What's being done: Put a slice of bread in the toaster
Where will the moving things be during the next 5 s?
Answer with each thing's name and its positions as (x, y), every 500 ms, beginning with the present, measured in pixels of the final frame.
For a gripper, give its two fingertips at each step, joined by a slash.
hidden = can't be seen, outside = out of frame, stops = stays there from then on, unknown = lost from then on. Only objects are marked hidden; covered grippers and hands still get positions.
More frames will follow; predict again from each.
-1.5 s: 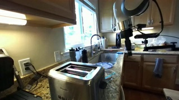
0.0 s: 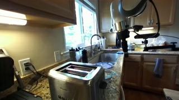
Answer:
gripper: (126, 53)/(126, 57) (120, 54)/(120, 58) (114, 57)/(113, 60) (111, 59)/(109, 62) (109, 61)/(106, 65) (106, 64)/(102, 67) (103, 66)/(100, 70) (103, 70)/(100, 73) (101, 72)/(97, 76) (102, 70)/(98, 75) (102, 71)/(98, 75)

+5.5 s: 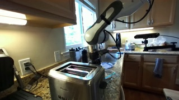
slice of bread: hidden hidden hidden hidden hidden hidden hidden hidden (104, 61) (106, 55) (106, 49)
gripper: (99, 70)/(95, 74) (100, 70)/(95, 75) (101, 71)/(96, 75) (101, 70)/(96, 75) (100, 71)/(97, 75) (100, 73)/(98, 75) (100, 73)/(99, 73) (99, 69)/(99, 69) (102, 59)/(101, 59) (104, 53)/(104, 53) (105, 47)/(104, 47)

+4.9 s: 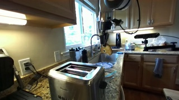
slice of bread: (106, 49) (104, 49) (102, 48) (100, 47) (98, 47) (96, 48) (92, 51) (87, 55) (83, 58) (79, 67) (80, 73)
gripper: (105, 47)/(104, 47) (102, 45)/(102, 46) (99, 44)/(99, 44) (98, 45)/(98, 45) (96, 44)/(96, 45) (94, 45)/(94, 46) (91, 49)/(90, 49) (84, 52)/(84, 52) (81, 56)/(80, 56) (81, 58)/(80, 58) (81, 57)/(79, 58)

